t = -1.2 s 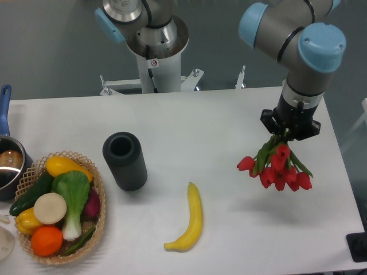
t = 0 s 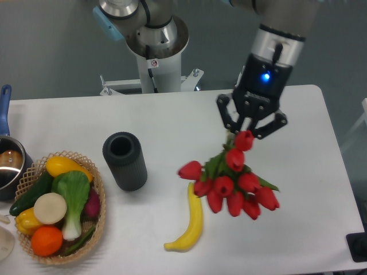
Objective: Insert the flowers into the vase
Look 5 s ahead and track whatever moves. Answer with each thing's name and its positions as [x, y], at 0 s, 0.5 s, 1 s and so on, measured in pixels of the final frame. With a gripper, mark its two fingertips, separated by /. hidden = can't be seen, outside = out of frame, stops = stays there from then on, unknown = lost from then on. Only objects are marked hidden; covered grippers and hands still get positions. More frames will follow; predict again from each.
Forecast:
red tulip bouquet: [230, 178] [159, 163] [108, 146] [102, 145] [101, 150] [101, 154] [104, 152] [107, 146] [109, 142] stops
gripper: [234, 152]/[234, 152] [161, 148]/[161, 148] [116, 128]/[116, 128] [115, 132]/[115, 132] [116, 139]/[116, 139] [111, 140]/[111, 140] [120, 152]/[112, 143] [134, 156]/[110, 129] [162, 141]/[134, 118] [227, 127]/[194, 117] unknown

